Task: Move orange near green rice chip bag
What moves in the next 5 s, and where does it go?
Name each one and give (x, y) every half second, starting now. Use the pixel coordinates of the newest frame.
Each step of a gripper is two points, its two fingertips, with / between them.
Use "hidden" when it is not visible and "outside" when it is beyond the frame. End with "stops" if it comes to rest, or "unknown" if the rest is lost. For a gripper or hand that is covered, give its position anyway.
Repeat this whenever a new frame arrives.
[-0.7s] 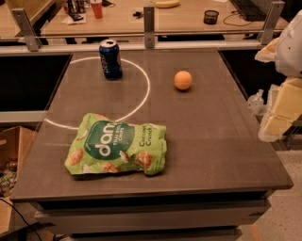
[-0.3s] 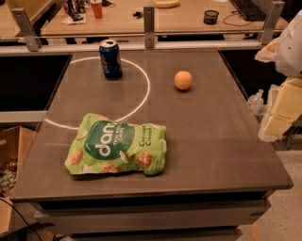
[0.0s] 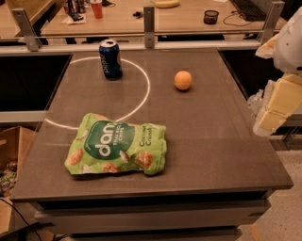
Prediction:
robot gripper with yellow fingers: (260, 132)/(257, 53) (244, 119)/(256, 50) (237, 108)/(257, 51) (233, 100)/(254, 54) (229, 100)/(249, 56) (216, 104)/(239, 63) (201, 106)/(225, 68) (188, 105)/(211, 68) (182, 100)/(203, 64) (179, 96)/(200, 60) (177, 95)/(197, 62)

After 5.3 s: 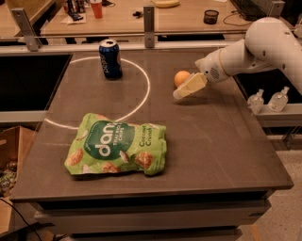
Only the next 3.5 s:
orange: (183, 80) (183, 80) (183, 80) (179, 84) (175, 88) (170, 93) (166, 100) (161, 107)
robot gripper with yellow fingers: (176, 96)/(196, 63) (175, 94)/(189, 70) (176, 92)/(182, 76) (173, 96)/(178, 80) (170, 101)/(174, 84) (167, 106)/(170, 88) (163, 112)/(167, 94) (159, 118)/(163, 101)

